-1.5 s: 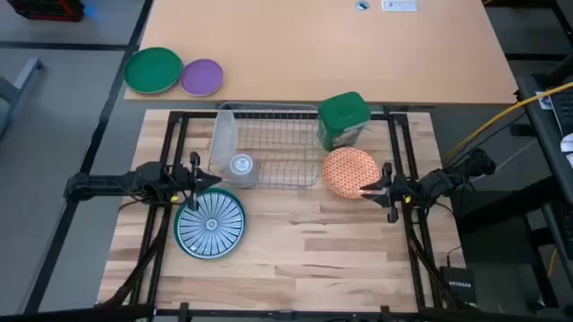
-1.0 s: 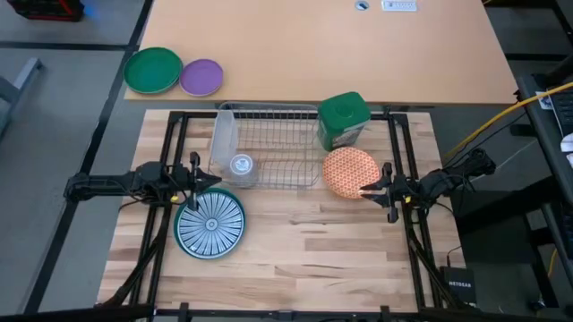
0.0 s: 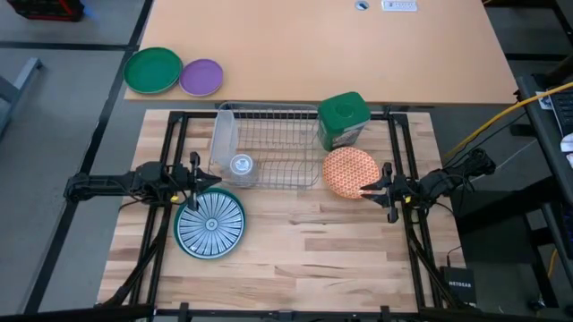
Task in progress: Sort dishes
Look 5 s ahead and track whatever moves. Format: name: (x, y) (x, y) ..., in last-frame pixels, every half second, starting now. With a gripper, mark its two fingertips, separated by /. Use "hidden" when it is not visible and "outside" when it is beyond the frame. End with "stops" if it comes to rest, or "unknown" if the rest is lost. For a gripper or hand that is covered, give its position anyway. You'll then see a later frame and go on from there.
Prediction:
robot's right gripper: (361, 195)/(361, 189) (361, 195)/(361, 189) (362, 193)/(362, 187) (364, 184)/(364, 178) (363, 184)/(364, 174) (367, 170)/(367, 161) (358, 180)/(358, 171) (375, 160)/(383, 152) (370, 172)/(381, 168) (372, 160)/(382, 158) (374, 163)/(384, 161)

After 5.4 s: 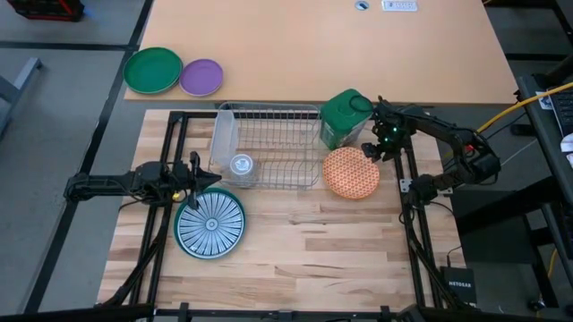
robot's left gripper: (222, 178)/(222, 178) (222, 178)/(222, 178) (222, 178)/(222, 178) (220, 176)/(220, 176) (216, 170)/(216, 171) (252, 178)/(252, 178) (271, 186)/(271, 186) stops
robot's right gripper: (373, 162)/(383, 161) (373, 162)/(384, 162) (367, 171)/(377, 172) (368, 171)/(374, 172) (369, 171)/(375, 171) (369, 170)/(375, 171) (370, 169)/(376, 169) (371, 166)/(377, 165) (366, 175)/(372, 174) (364, 178)/(370, 177) (355, 179)/(361, 177)

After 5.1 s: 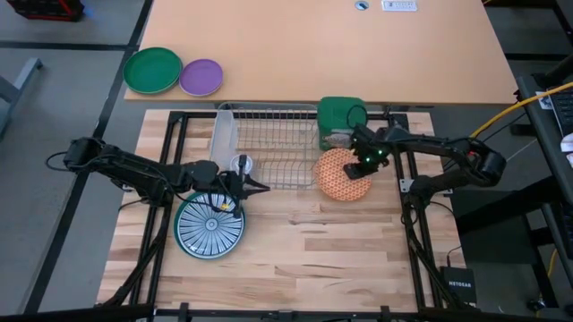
robot's right gripper: (352, 179)/(358, 177) (338, 193)/(340, 188) (336, 199)/(337, 193) (335, 199)/(338, 186) (336, 201)/(338, 187) (336, 204)/(339, 190) (337, 195)/(341, 181) (338, 201)/(340, 192) (336, 195)/(336, 195) (342, 190)/(342, 190) (344, 189)/(344, 189)

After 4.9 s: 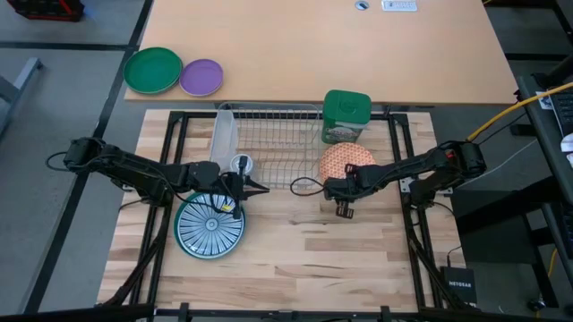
robot's left gripper: (270, 191)/(269, 191) (269, 191)/(269, 191) (269, 191)/(269, 191) (285, 189)/(285, 190) (302, 146)/(303, 147) (308, 141)/(310, 147) (326, 140)/(328, 145) (327, 145)/(329, 151) (329, 150)/(330, 153) stops
robot's right gripper: (342, 193)/(342, 192) (352, 183)/(352, 183) (349, 183)/(349, 183) stops

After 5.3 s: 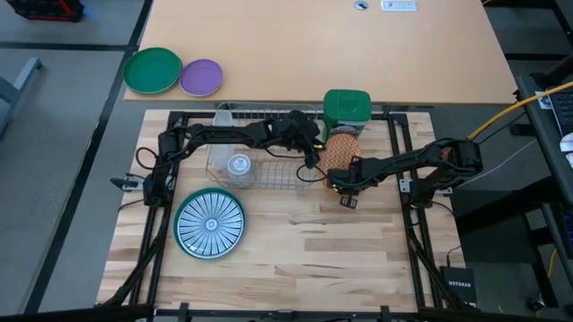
robot's left gripper: (325, 155)/(326, 158) (324, 158)/(326, 163) (324, 157)/(326, 162) (324, 158)/(326, 161) (325, 159)/(325, 160) (325, 159)/(325, 160) (327, 163)/(327, 164) (325, 182)/(325, 182) (325, 181)/(325, 182) (326, 180)/(326, 181) (327, 169)/(327, 170)

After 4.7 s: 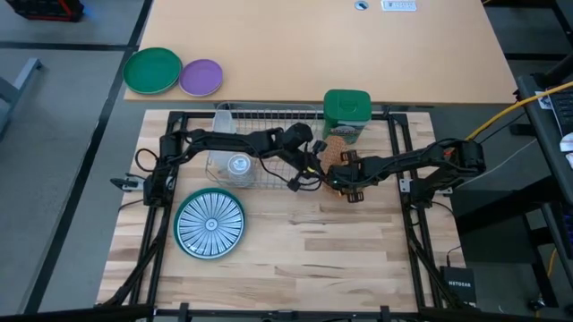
robot's left gripper: (326, 179)/(326, 179) (329, 163)/(329, 164) (328, 152)/(328, 153) (332, 156)/(332, 157) (330, 149)/(330, 150) (328, 138)/(325, 146) (319, 146)/(312, 152) (323, 156)/(316, 160) (324, 165)/(317, 168) stops

